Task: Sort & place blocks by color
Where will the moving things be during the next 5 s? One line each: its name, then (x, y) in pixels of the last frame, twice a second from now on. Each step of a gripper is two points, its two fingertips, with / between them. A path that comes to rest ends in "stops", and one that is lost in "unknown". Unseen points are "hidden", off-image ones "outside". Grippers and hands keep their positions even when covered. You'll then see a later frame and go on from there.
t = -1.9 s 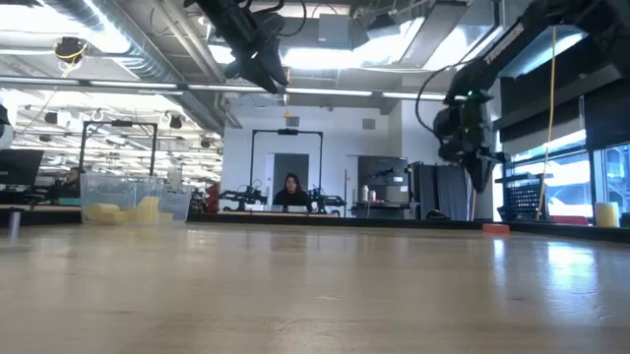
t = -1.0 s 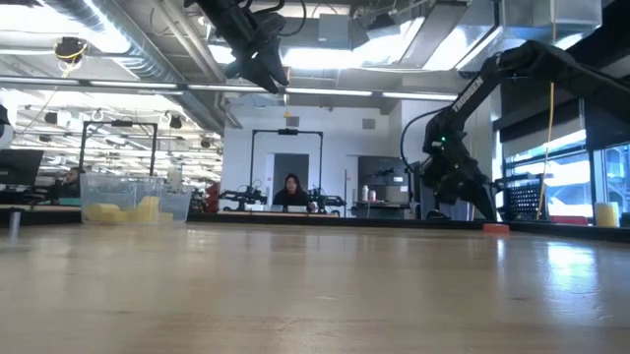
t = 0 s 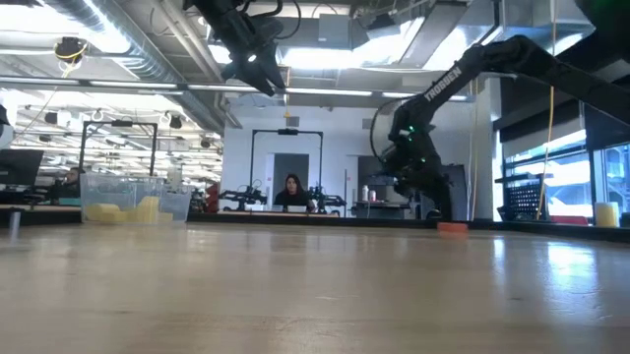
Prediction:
robot's left gripper: (274, 94)/(283, 88) (274, 94)/(283, 88) (276, 97)/(284, 90) (323, 102)/(324, 99) (378, 108)/(379, 109) (365, 109)/(365, 108) (357, 111)/(358, 109) (354, 114)/(355, 112) (349, 118)/(349, 115) stops
robot's right gripper: (452, 220)/(452, 220) (436, 208)/(436, 208) (404, 160)/(404, 160) (424, 76)/(424, 76) (444, 37)/(444, 37) (452, 93)/(452, 94) (443, 113)/(446, 114) (435, 152)/(446, 154) (437, 198)/(448, 199) (443, 218)/(454, 219) (435, 217)/(447, 219)

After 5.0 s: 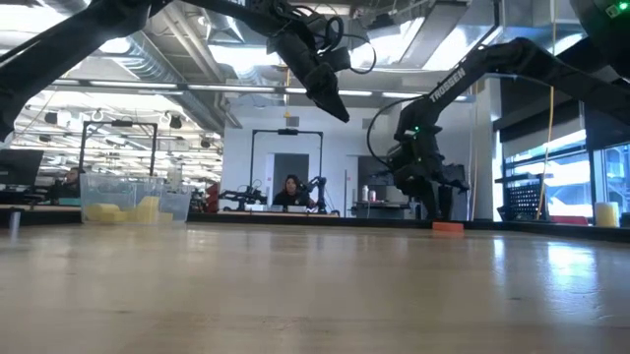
robot's left gripper: (348, 120)/(349, 117) (348, 120)/(349, 117) (348, 120)/(349, 117) (345, 122)/(345, 119) (335, 127)/(334, 124) (397, 100)/(400, 99) (418, 136)/(423, 133) (396, 140)/(402, 133) (384, 122)/(388, 112) (383, 115)/(386, 105) (372, 79)/(375, 69)
robot's right gripper: (435, 217)/(447, 219) (435, 218)/(447, 220) (449, 216)/(460, 216) (406, 179)/(416, 181) (406, 107)/(415, 110) (429, 45)/(438, 51) (435, 37)/(445, 43) (439, 76)/(449, 80) (436, 122)/(443, 124) (431, 152)/(444, 155) (438, 194)/(453, 196)

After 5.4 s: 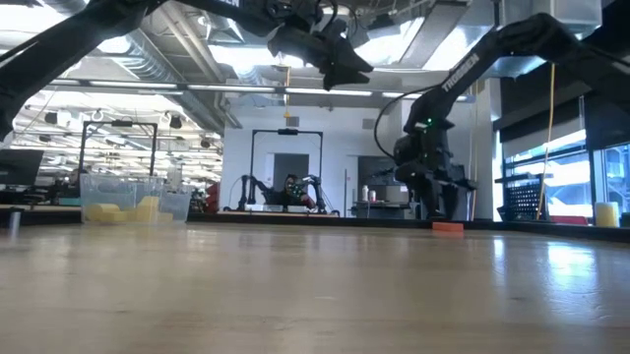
orange rectangular block: (448, 227) (444, 227) (440, 227) (436, 227) (433, 227) (432, 227) (431, 227) (427, 227) stops
robot's left gripper: (370, 78)/(373, 68) (369, 78)/(372, 68) (370, 78)/(373, 68) (369, 79)/(372, 69) (369, 79)/(372, 69) (369, 79)/(372, 69) (369, 79)/(373, 69) (369, 79)/(373, 69) (369, 79)/(373, 69) (341, 88)/(341, 82) (374, 101)/(372, 102)
robot's right gripper: (433, 216)/(449, 220) (436, 217)/(453, 220) (428, 219)/(444, 226) (426, 219)/(441, 227) (421, 216)/(433, 225) (427, 200)/(441, 208) (429, 210)/(444, 218) (422, 215)/(436, 226) (417, 202)/(427, 215) (427, 157)/(437, 164) (436, 83)/(446, 91)

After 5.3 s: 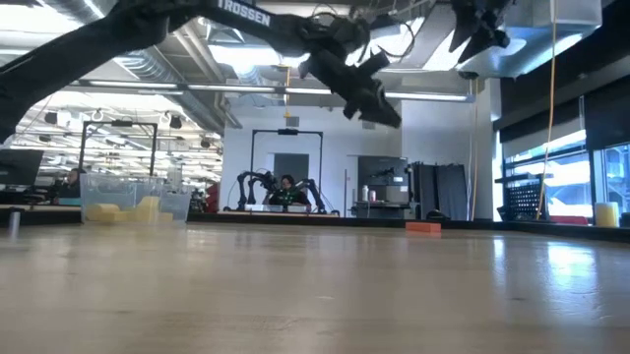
orange rectangular block: (423, 227) (423, 227) (423, 227) (423, 227) (423, 227) (423, 227) (423, 226) (423, 225) (424, 227) (426, 225) (430, 210)
robot's left gripper: (401, 117)/(399, 121) (408, 148)/(407, 152) (426, 147)/(428, 151) (413, 132)/(417, 130) (373, 67)/(375, 62) (349, 53)/(352, 48) stops
robot's right gripper: (448, 54)/(457, 64) (448, 48)/(458, 58) (449, 48)/(459, 59) (448, 51)/(458, 63) (426, 105)/(438, 110) (410, 162)/(424, 165) (413, 203)/(425, 205) (418, 226)/(429, 226) (414, 226)/(425, 225) (419, 226)/(424, 225) (424, 211)/(428, 211)

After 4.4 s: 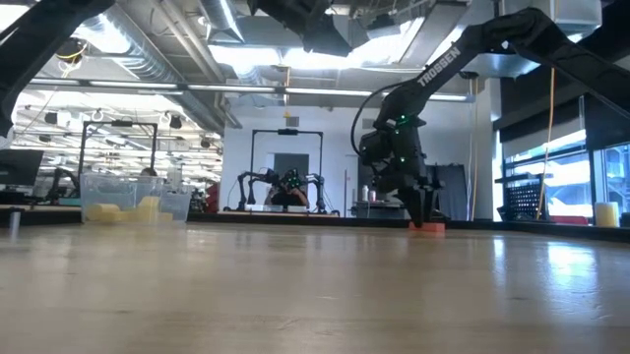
orange rectangular block: (426, 227) (427, 216) (439, 184) (457, 140) (510, 68) hidden hidden hidden hidden hidden hidden
robot's left gripper: (349, 54)/(352, 49) (349, 54)/(352, 49) (345, 59)/(347, 55) (339, 66)/(341, 62) (339, 65)/(342, 61) (340, 65)/(341, 62) (340, 65)/(341, 62) (344, 59)/(344, 54) (338, 60)/(334, 53) stops
robot's right gripper: (419, 226)/(425, 225) (421, 218)/(426, 217) (432, 186)/(436, 186) (448, 141)/(452, 143) (495, 67)/(499, 78) outside outside outside outside outside (620, 13)/(628, 48)

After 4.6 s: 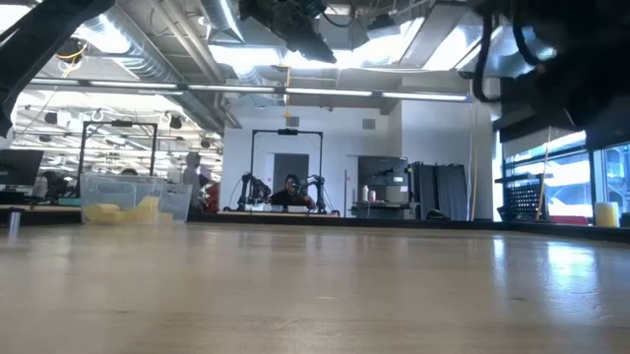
robot's left gripper: (338, 60)/(334, 53) (331, 50)/(327, 42) outside outside outside outside outside outside outside (190, 20)/(190, 20) (195, 56)/(195, 56)
robot's right gripper: outside outside/(582, 28) outside (478, 4)/(478, 11) (488, 8)/(488, 8) outside outside outside outside outside outside

